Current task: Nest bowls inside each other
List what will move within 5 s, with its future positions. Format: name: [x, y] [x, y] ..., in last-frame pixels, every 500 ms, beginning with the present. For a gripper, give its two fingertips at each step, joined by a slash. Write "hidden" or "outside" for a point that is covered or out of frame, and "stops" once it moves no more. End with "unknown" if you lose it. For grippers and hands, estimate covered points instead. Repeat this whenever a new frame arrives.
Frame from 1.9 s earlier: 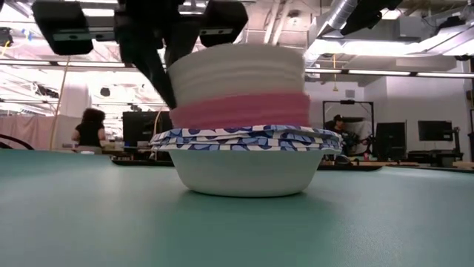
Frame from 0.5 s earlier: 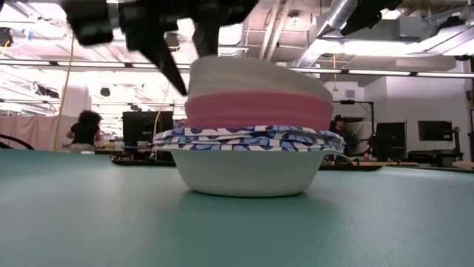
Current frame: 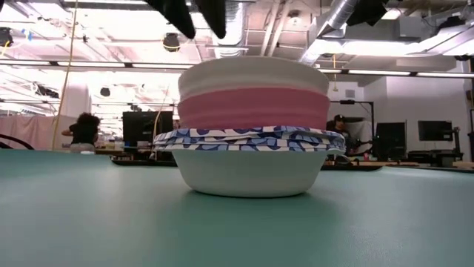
red plastic bowl: hidden hidden hidden hidden hidden hidden hidden hidden [358, 16] [321, 32] [295, 40]
robot's left gripper: [222, 33]/[196, 34] [200, 72]/[199, 72] outside outside outside outside outside outside [166, 45]/[166, 45] [198, 19]/[198, 19] [206, 5]/outside
robot's right gripper: [357, 7]/[347, 22] [361, 6]/[352, 24] [425, 94]/[423, 102] outside outside outside outside outside [379, 48]/[379, 48] [310, 51]/[310, 51] [283, 71]/[283, 72]

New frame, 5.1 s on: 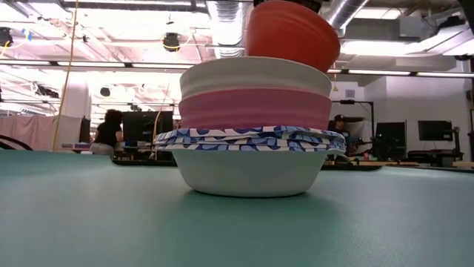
red plastic bowl: [292, 41] [298, 33] [307, 24] [308, 44] [300, 47] [291, 46] [286, 45] [294, 39] [283, 20] [248, 19] [239, 27]
robot's left gripper: outside [237, 3]/[225, 8] outside/[236, 1] outside/[232, 9] [243, 0]/[228, 12] outside/[230, 11] [231, 15]/[216, 25] [234, 14]/[218, 24] outside outside [209, 9]/[207, 10]
robot's right gripper: [282, 71]/[282, 71] [279, 61]/[279, 62] [281, 50]/[281, 51] [278, 67]/[278, 68] [277, 82]/[276, 82] [266, 52]/[265, 52] [259, 68]/[258, 68] [262, 65]/[262, 65] [251, 41]/[251, 42] [249, 28]/[249, 28] [251, 42]/[252, 42]

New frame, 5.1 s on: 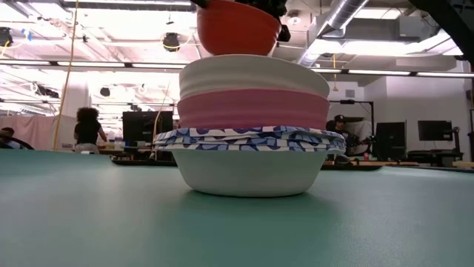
red plastic bowl: [238, 29] [237, 39] [233, 46] [228, 47] [225, 32] [221, 16] [224, 0] [234, 0] [243, 12] [244, 58] [243, 56]
robot's left gripper: [209, 9]/[206, 11] [206, 30]/[204, 31] [203, 35]/[202, 35] [194, 37]/[194, 37] [194, 36]/[194, 36] [175, 13]/[175, 13] outside outside outside [190, 58]/[190, 58] [183, 60]/[183, 60]
robot's right gripper: [251, 41]/[251, 41] [251, 40]/[252, 41] [248, 39]/[248, 39] [248, 23]/[249, 36] outside outside outside outside outside outside outside

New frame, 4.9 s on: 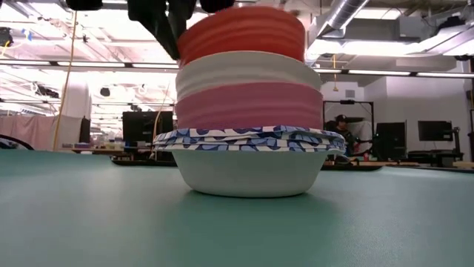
white plastic bowl: [249, 92] [252, 95] [253, 97] [256, 98] [256, 98] [256, 100] [256, 102] stops
red plastic bowl: [241, 55] [247, 59] [249, 62] [257, 79] [257, 79] [257, 81] [257, 83] stops
robot's left gripper: [180, 55]/[180, 55] [180, 66]/[180, 66] [180, 62]/[179, 63] [205, 57]/[192, 60] [201, 17]/[201, 17] [219, 5]/[219, 5] [219, 30]/[219, 30] [213, 59]/[213, 59] [215, 27]/[215, 27] outside outside

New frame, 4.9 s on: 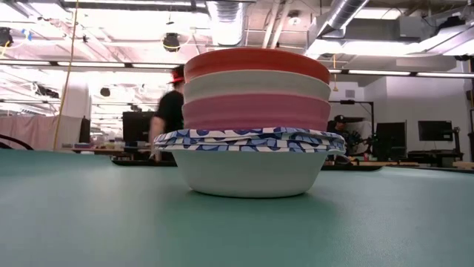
robot's left gripper: outside outside outside [100, 22]/[100, 22] [95, 24]/[95, 24] [94, 40]/[94, 40] [87, 39]/[87, 39] [90, 46]/[90, 46] stops
robot's right gripper: outside outside outside outside/[399, 14] [408, 11]/[390, 28] [398, 40]/[382, 55] [395, 46]/[380, 61] stops

